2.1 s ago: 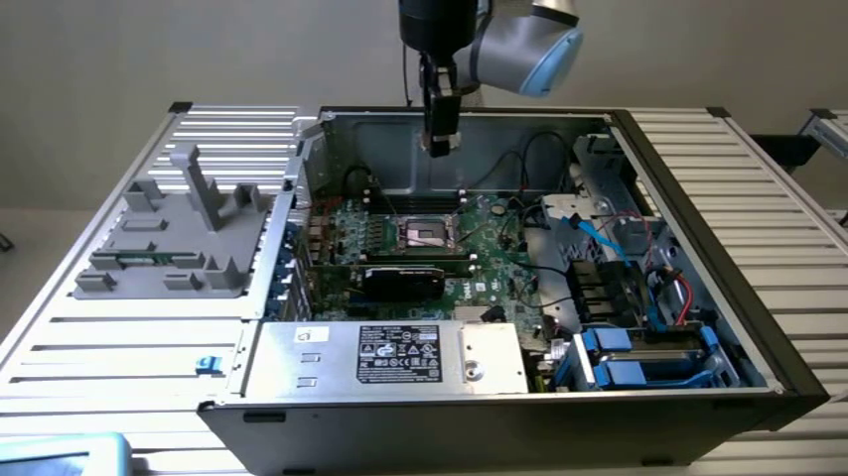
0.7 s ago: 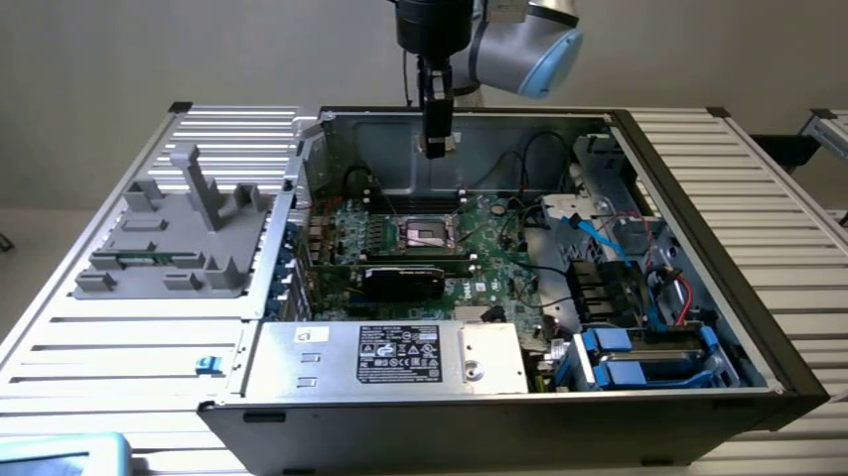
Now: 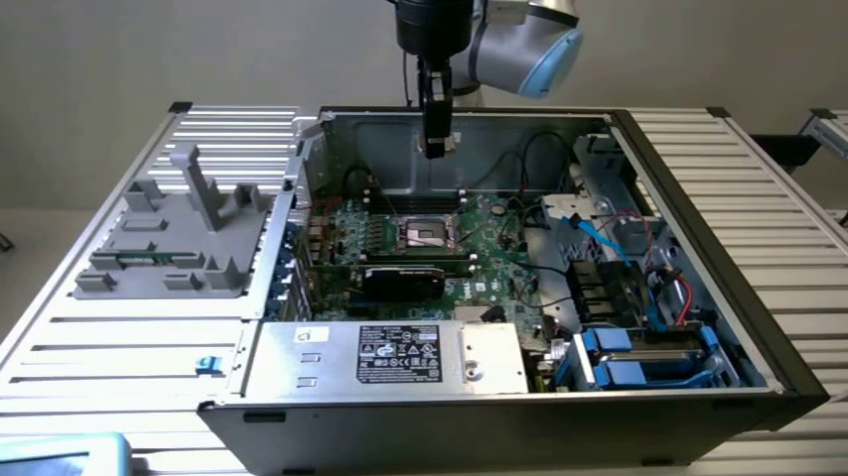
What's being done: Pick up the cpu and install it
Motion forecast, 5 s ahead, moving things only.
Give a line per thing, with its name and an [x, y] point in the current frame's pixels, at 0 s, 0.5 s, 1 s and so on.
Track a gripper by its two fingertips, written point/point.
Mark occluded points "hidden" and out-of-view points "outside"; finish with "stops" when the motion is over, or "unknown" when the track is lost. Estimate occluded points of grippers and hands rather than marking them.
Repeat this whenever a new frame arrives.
square silver CPU: [436, 143] [436, 144] [436, 147] [436, 151] [435, 157] [435, 164] [434, 171] [434, 178] [433, 185] [433, 192] [432, 198]
gripper: [435, 155]/[432, 132] [434, 155]/[432, 132] [434, 158]/[432, 136] [434, 163]/[432, 141] [434, 168]/[432, 146] [434, 176]/[432, 154] [434, 183]/[432, 161] [433, 190]/[432, 167] [433, 198]/[431, 175] [432, 204]/[431, 180] [432, 209]/[431, 186]

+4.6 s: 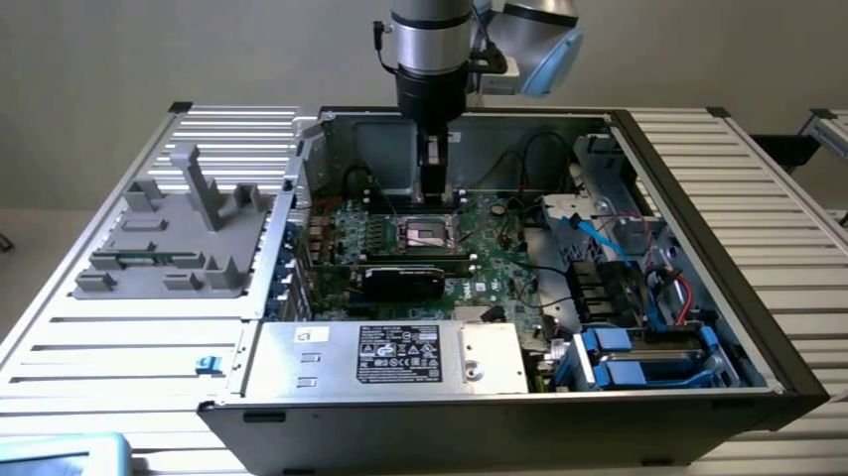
square silver CPU: [433, 193] [432, 200] [431, 205] [430, 210] [428, 213] [428, 215] [428, 216] [428, 218] stops
gripper: [432, 205]/[431, 181] [432, 210]/[431, 187] [431, 216]/[431, 192] [429, 220]/[429, 196] [428, 223]/[427, 199] [428, 225]/[428, 202] [428, 227]/[427, 203] stops

